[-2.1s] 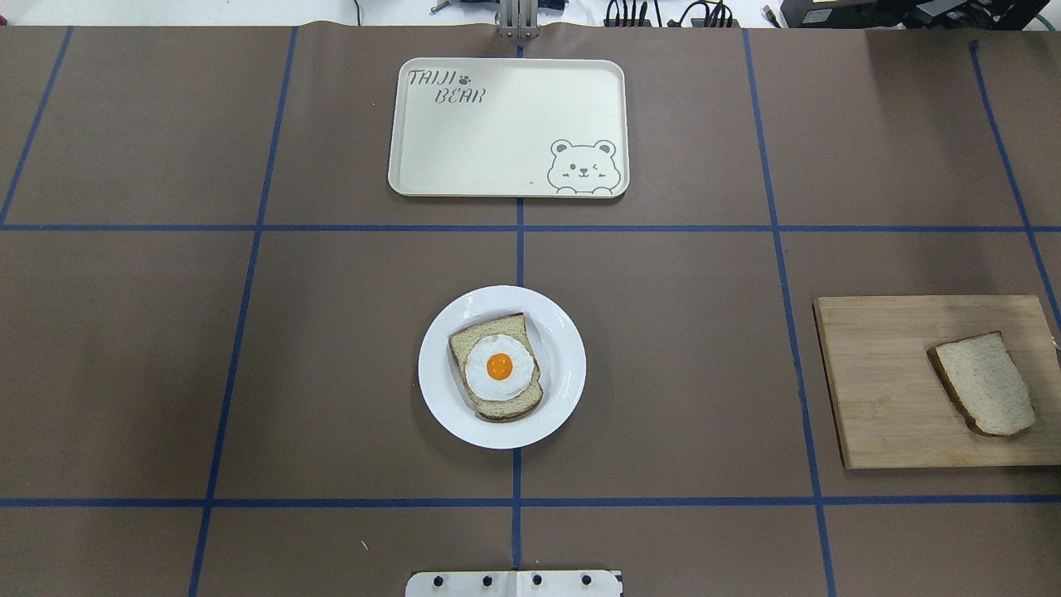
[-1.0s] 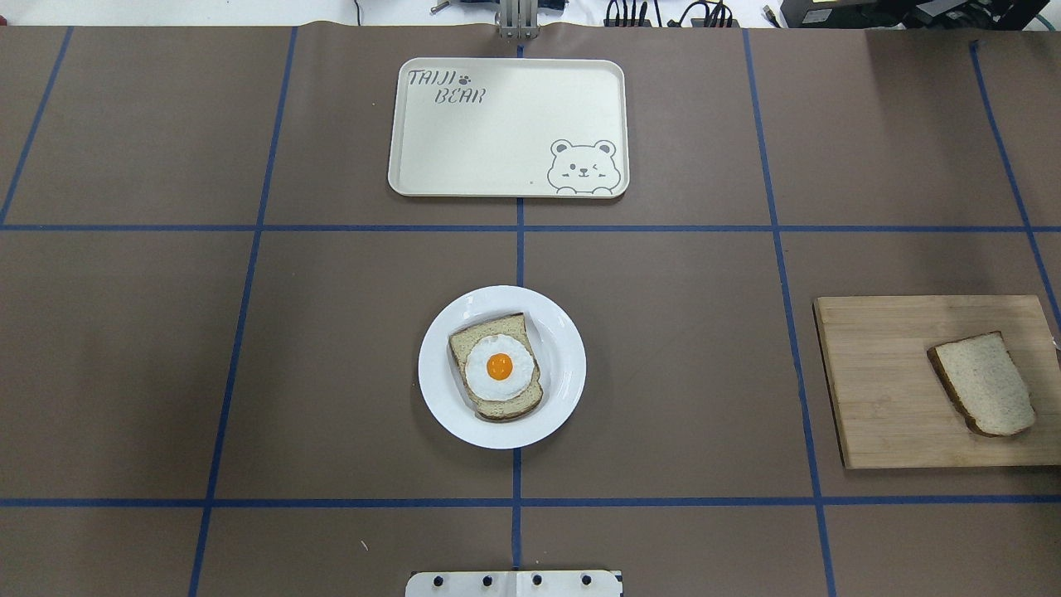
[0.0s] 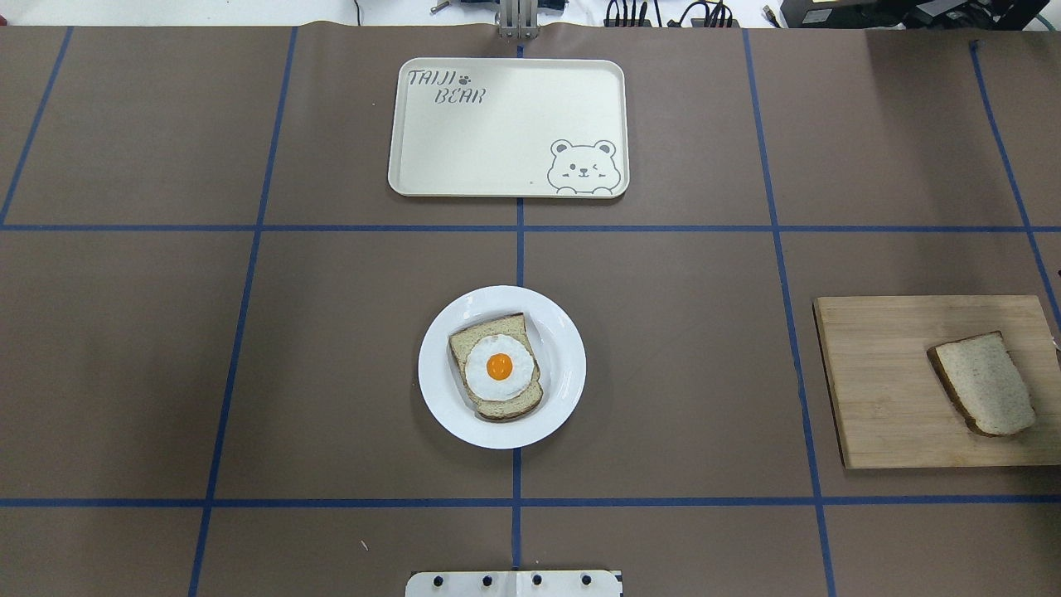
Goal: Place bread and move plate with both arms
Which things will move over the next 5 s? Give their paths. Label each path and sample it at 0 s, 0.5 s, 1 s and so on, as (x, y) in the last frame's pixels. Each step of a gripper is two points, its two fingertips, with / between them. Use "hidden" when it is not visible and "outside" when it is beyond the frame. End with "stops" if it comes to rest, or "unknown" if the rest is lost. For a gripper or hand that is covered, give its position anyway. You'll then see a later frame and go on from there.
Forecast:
robot's right gripper: outside (1033, 315)/outside (1001, 341)/(1047, 328) (993, 341)/(1030, 332) (989, 342)/(1018, 336) (986, 345)/(1015, 339) (988, 346)/(1010, 341) (989, 347)/(1008, 343) (990, 349)/(1007, 345) stops

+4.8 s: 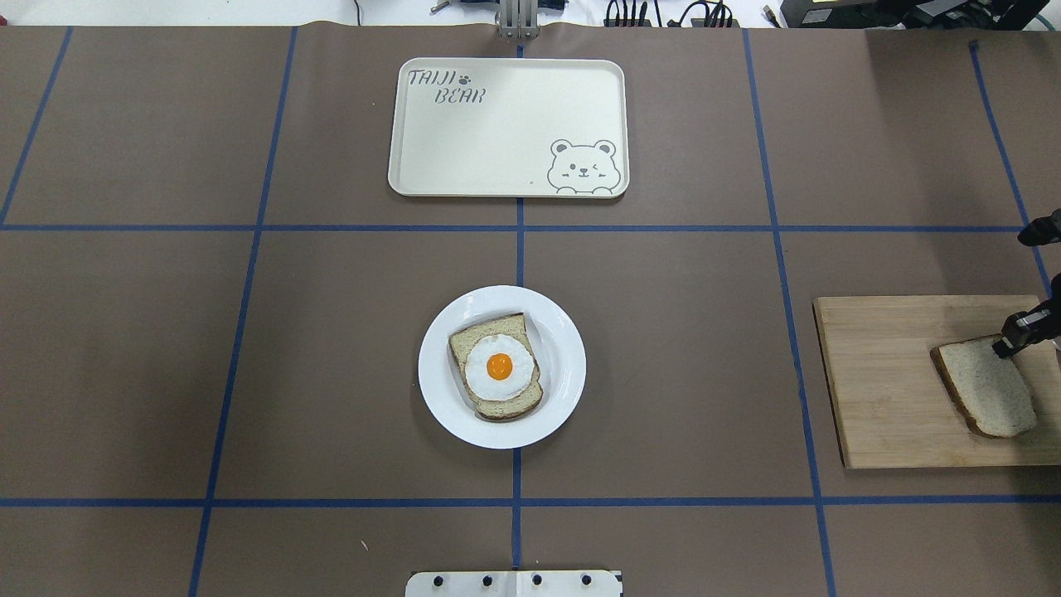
plain bread slice: (985, 386) (926, 346) (868, 305) (809, 265) (670, 305) (565, 345) (518, 365) (502, 366) stops
robot's left gripper: outside outside outside outside outside outside outside outside outside outside outside/(2, 179)
robot's right gripper: (998, 351)/(1001, 350) (992, 336)/(994, 335) (950, 287)/(951, 287) (848, 219)/(850, 220) (672, 256)/(673, 257) (564, 306)/(565, 307) (530, 326)/(531, 326) (518, 324)/(520, 324) (514, 321)/(518, 321) (499, 311)/(544, 316) (556, 257)/(612, 268)

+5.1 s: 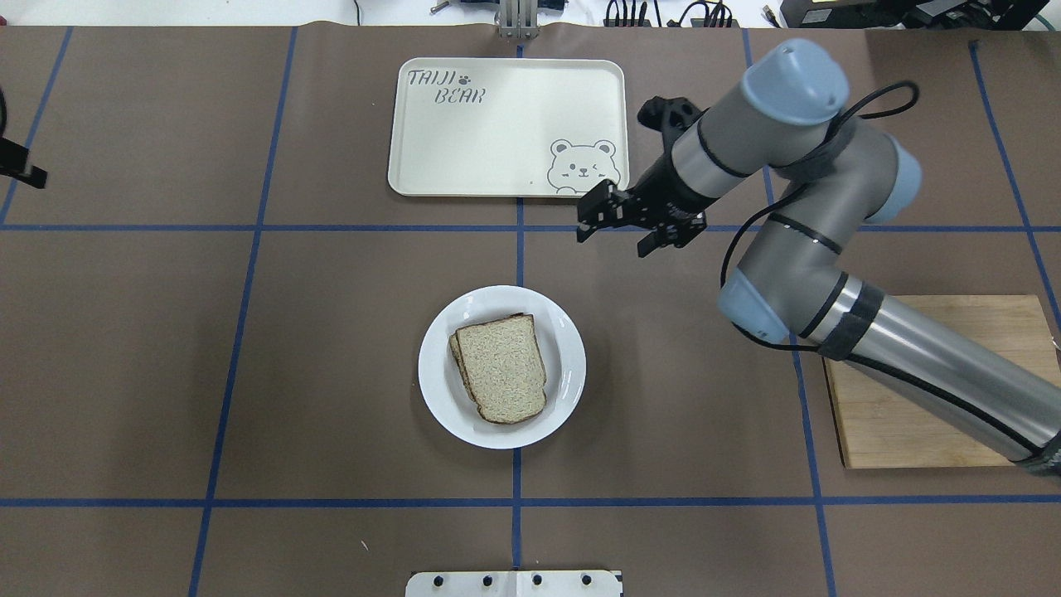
robot's left gripper: outside/(43, 184) (199, 250)/(259, 233) (330, 321)/(381, 294) (390, 327)/(428, 291) (407, 357)/(444, 326) (413, 377)/(448, 349) (423, 390)/(455, 367) (429, 400)/(458, 379) (438, 399)/(458, 385) stops
robot's right gripper: (580, 237)/(635, 250) (720, 179)/(778, 186) (877, 190)/(934, 185) (919, 201)/(978, 198) stops

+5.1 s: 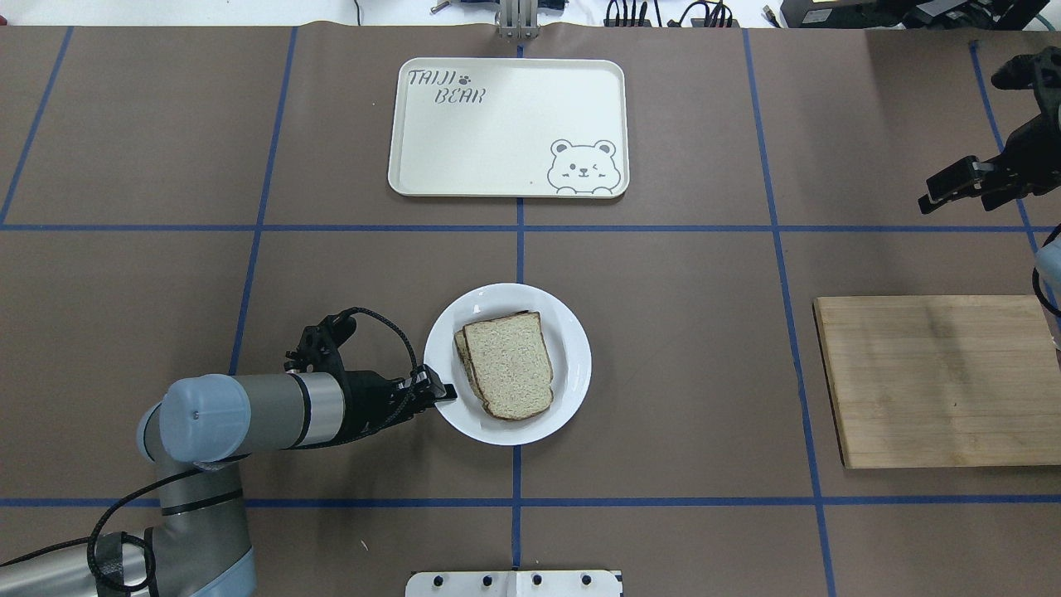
plain bread slice: (507, 365) (516, 364) (531, 340) (537, 265) (510, 173) (498, 98) (506, 99) (509, 110) stops
white round plate: (507, 363) (512, 364) (521, 341) (525, 269) (499, 180) (489, 108) (497, 109) (501, 120) stops
bread slice with fried egg: (502, 365) (507, 365) (514, 343) (516, 273) (491, 184) (484, 116) (493, 117) (498, 128) stops
robot's left gripper: (446, 398)/(458, 389) (455, 394)/(458, 391) (465, 381)/(467, 379) (474, 306)/(475, 304) (458, 203)/(459, 200) (465, 153)/(465, 150) (478, 152)/(478, 149) (482, 164)/(482, 161) (478, 187)/(485, 152) (431, 218)/(441, 163) (324, 218)/(348, 180)
robot's right gripper: (924, 207)/(983, 203) (923, 206)/(983, 202) (922, 205)/(981, 202) (922, 204)/(981, 200) (922, 198)/(981, 194) (925, 197)/(985, 192) (926, 197)/(985, 193) (928, 199)/(987, 195) (927, 199)/(987, 195) (927, 198)/(987, 194) (933, 184)/(995, 178)

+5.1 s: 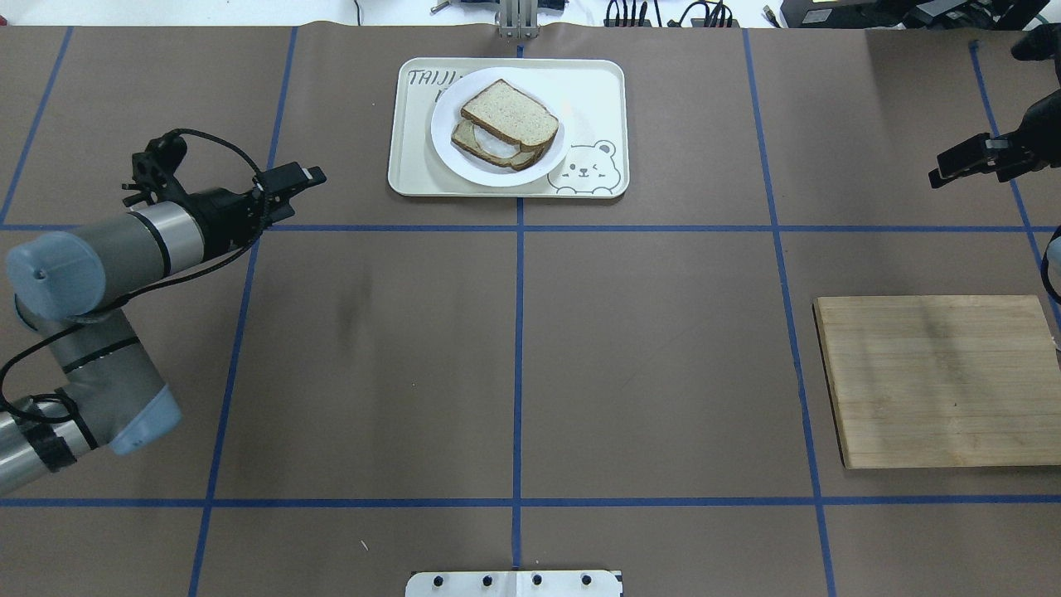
robot's left gripper: (297, 207)/(326, 175) (128, 152)/(183, 150) outside/(10, 134) outside outside outside outside outside outside outside outside
robot's right gripper: (935, 181)/(998, 175) (945, 171)/(1011, 163) (972, 180)/(1039, 170) (1004, 193)/outside (994, 196)/(1058, 188) (987, 200)/(1048, 192) (991, 209)/(1048, 196) (1000, 212)/(1059, 200) (1000, 205)/(1059, 196) (1023, 209)/outside (1032, 211)/outside

